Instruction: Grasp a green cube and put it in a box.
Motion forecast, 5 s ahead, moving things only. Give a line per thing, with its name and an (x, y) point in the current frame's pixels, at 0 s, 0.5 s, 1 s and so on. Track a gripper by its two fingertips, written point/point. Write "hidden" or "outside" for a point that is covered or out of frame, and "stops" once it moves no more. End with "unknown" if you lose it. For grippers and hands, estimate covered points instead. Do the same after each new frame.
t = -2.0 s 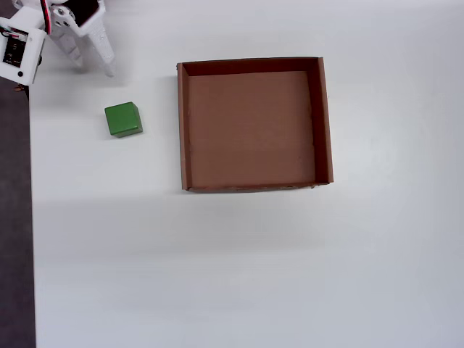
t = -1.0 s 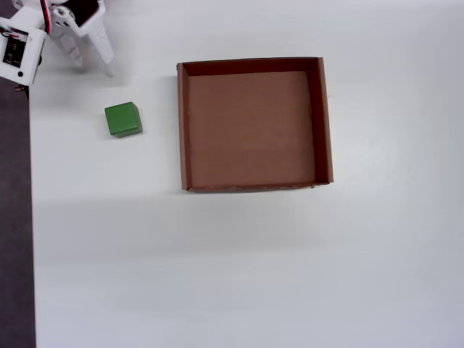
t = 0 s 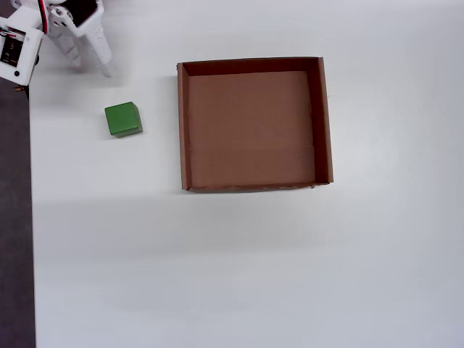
green cube: (123, 120) (123, 120) (123, 120) (123, 120) (123, 120) (123, 120) (123, 120) (123, 120) (123, 120) (123, 121) (133, 115)
gripper: (75, 64)/(84, 73) (68, 93)/(87, 106) (86, 127)/(110, 138) (91, 129)/(118, 136) (99, 127)/(126, 132) (98, 146)/(126, 150) (102, 140)/(129, 143) (102, 137)/(121, 139) (102, 137)/(114, 139) (102, 139)/(110, 140) (108, 133)/(117, 134)

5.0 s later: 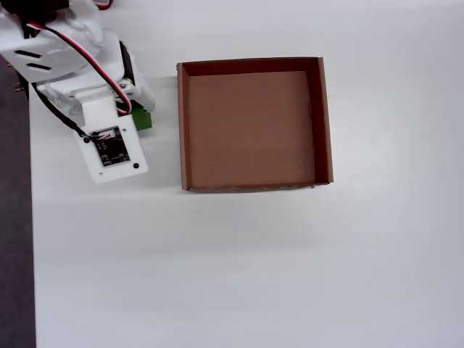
green cube: (133, 115) (176, 98) (223, 95) (228, 102) (235, 96) stops
gripper: (108, 133)/(117, 134) (151, 127)/(161, 126) (202, 131)/(210, 129) (217, 128)/(225, 126) (227, 125)/(234, 123) (218, 132)/(235, 127) (79, 104)/(96, 111) (67, 75)/(76, 86) (73, 64)/(81, 76) stops

